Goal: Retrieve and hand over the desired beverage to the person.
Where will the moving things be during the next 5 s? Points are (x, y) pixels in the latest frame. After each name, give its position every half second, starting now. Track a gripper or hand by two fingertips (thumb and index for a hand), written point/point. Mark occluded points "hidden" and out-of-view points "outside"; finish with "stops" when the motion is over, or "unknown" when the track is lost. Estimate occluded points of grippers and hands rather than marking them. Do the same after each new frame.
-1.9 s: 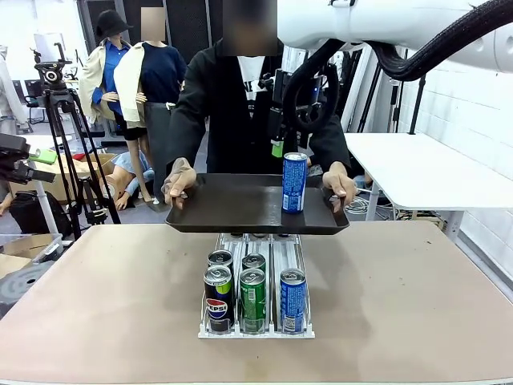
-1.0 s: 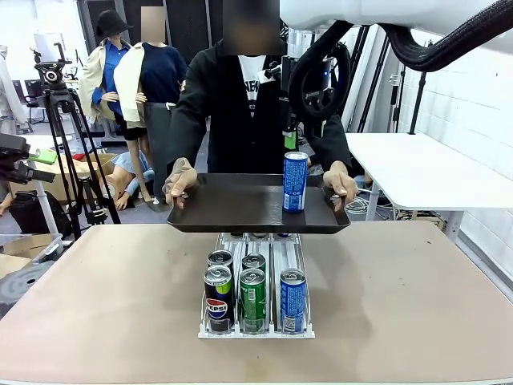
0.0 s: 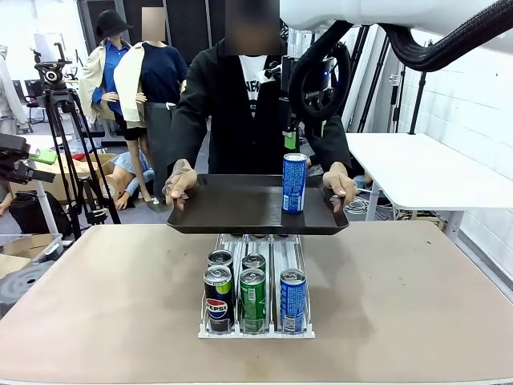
black serving tray: (258, 205) (259, 199) (261, 153) (262, 167) (262, 180) (259, 187) stops
blue Pocari Sweat can: (293, 184) (294, 178) (289, 133) (286, 150) (283, 166) (280, 174) (280, 176) stops
black Pepsi can: (236, 214) (236, 214) (236, 214) (236, 214) (236, 214) (236, 214) (236, 214) (235, 213) (232, 196) (229, 170) (228, 145)
hand on the left: (175, 196)/(169, 204) (176, 190)/(171, 201) (188, 144)/(183, 155) (200, 160)/(196, 169) (212, 175)/(209, 183) (215, 181)/(201, 200) (237, 197)/(219, 214) (242, 199)/(223, 216) (240, 185)/(220, 201) (239, 161)/(218, 176) (238, 138)/(217, 151)
hand on the right: (341, 194)/(348, 204) (341, 188)/(347, 198) (336, 142)/(337, 156) (323, 158)/(326, 169) (310, 175)/(315, 181) (307, 184)/(312, 190) (307, 185)/(312, 192) stops
robot's right gripper: (317, 137)/(291, 147) (331, 122)/(301, 120) (376, 139)/(353, 121) (399, 168)/(389, 143) (432, 183)/(434, 154) (436, 202)/(442, 171) stops

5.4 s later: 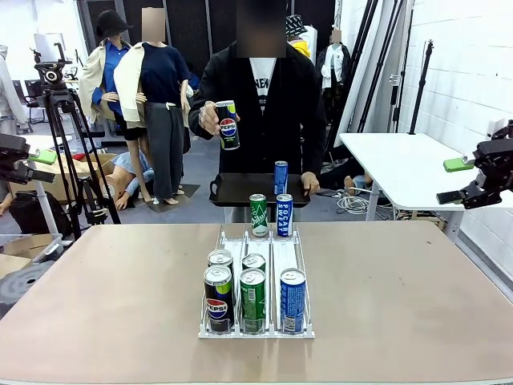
black Pepsi can: (228, 125) (228, 124) (226, 126) (226, 128) (228, 143) (231, 179) (236, 212) stops
hand on the left: (238, 119)/(216, 131) (238, 117)/(216, 130) (237, 119)/(215, 131) (236, 120)/(215, 133) (238, 136)/(216, 148) (241, 171)/(220, 186) (244, 198)/(224, 215) (231, 190)/(208, 207) (217, 181)/(201, 196) (208, 177)/(197, 190) (209, 177)/(199, 190)

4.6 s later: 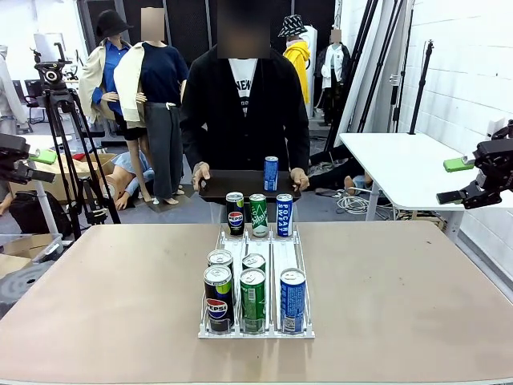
blue Pocari Sweat can: (271, 174) (274, 173) (278, 174) stops
hand on the left: (207, 177)/(196, 190) (210, 177)/(199, 190) (212, 179)/(203, 190) (214, 179)/(205, 191) (212, 179)/(205, 191) (210, 179)/(205, 190) (210, 178)/(205, 190) (211, 177)/(206, 189) (211, 177)/(206, 189) (212, 176)/(207, 189) outside
hand on the right: (297, 183)/(303, 189) (301, 184)/(306, 190) (304, 182)/(309, 189) (305, 181)/(311, 189) (306, 180)/(311, 189) stops
robot's left gripper: (55, 161)/(54, 178) (55, 161)/(54, 178) (60, 160)/(61, 181) (77, 142)/(76, 168) (108, 141)/(101, 162) (143, 157)/(128, 171) (171, 172)/(151, 180) (191, 183)/(166, 183) (212, 208)/(183, 202) (220, 237)/(190, 225) (228, 248)/(197, 236)

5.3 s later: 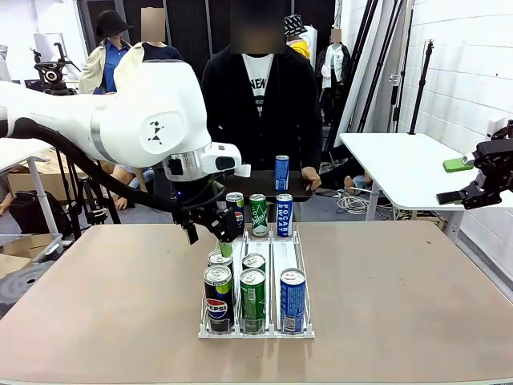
robot's left gripper: (227, 252)/(196, 240) (231, 264)/(198, 250) (230, 273)/(197, 257) (229, 276)/(195, 261) (231, 277)/(198, 262) (231, 279)/(198, 265) (230, 287)/(197, 273) (232, 289)/(200, 275) (233, 288)/(201, 275) (229, 289)/(208, 280) (229, 289)/(207, 280)

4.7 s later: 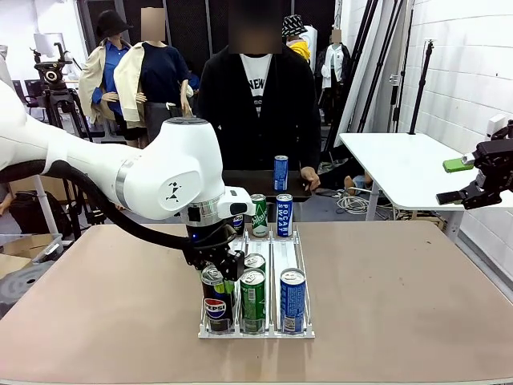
black Pepsi can: (217, 298) (217, 298) (217, 298) (215, 290) (204, 257) (189, 224) (158, 197) (116, 174) (88, 165) (80, 173) (79, 175)
black Pepsi can: (222, 281) (222, 281) (222, 281) (222, 282) (222, 287) (218, 299) stops
robot's left gripper: (229, 289)/(208, 280) (229, 289)/(207, 280) (229, 289)/(207, 280) (230, 285)/(208, 276) (218, 247)/(194, 240) (205, 212)/(179, 205) (172, 185)/(146, 180) (136, 148)/(111, 146) (95, 149)/(68, 146) (89, 159)/(63, 156) (90, 161)/(65, 158)

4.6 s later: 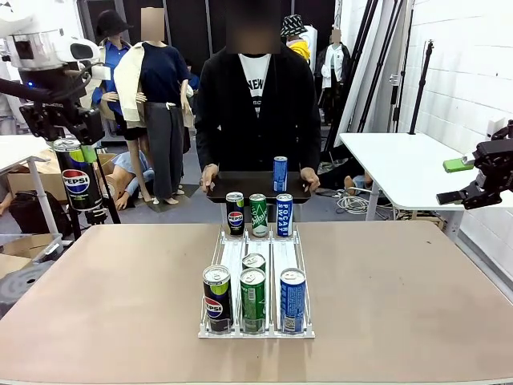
black serving tray: (258, 187) (259, 177) (260, 168) (261, 165) (257, 186) (256, 199) (254, 202) (255, 206) (256, 208) stops
blue Pocari Sweat can: (280, 174) (282, 163) (285, 152) (288, 147) (292, 165) (292, 177) (290, 180) (291, 184) (292, 186) stops
black Pepsi can: (79, 175) (79, 175) (79, 175) (79, 175) (79, 175) (83, 172) (96, 162) (127, 141) (170, 136) (200, 145) (213, 159)
hand on the left: (208, 183)/(204, 192) (206, 172)/(201, 181) (204, 161)/(197, 170) (200, 155)/(191, 166) (188, 174)/(176, 188) (180, 189)/(167, 204) (175, 192)/(164, 208) (168, 199)/(164, 210) (168, 202)/(165, 212) stops
hand on the right: (307, 179)/(312, 190) (312, 168)/(318, 181) (317, 157)/(323, 172) (323, 153)/(330, 169) (336, 176)/(342, 190) (340, 188)/(346, 200) (339, 191)/(346, 202) (340, 194)/(347, 204) (341, 196)/(348, 207) stops
robot's left gripper: (89, 160)/(64, 157) (90, 161)/(65, 158) (90, 161)/(65, 158) (90, 161)/(65, 158) (90, 161)/(65, 158) (92, 162)/(66, 159) (104, 149)/(77, 146) (139, 124)/(113, 121) (186, 123)/(162, 119) (211, 133)/(189, 128) (225, 147)/(205, 143)

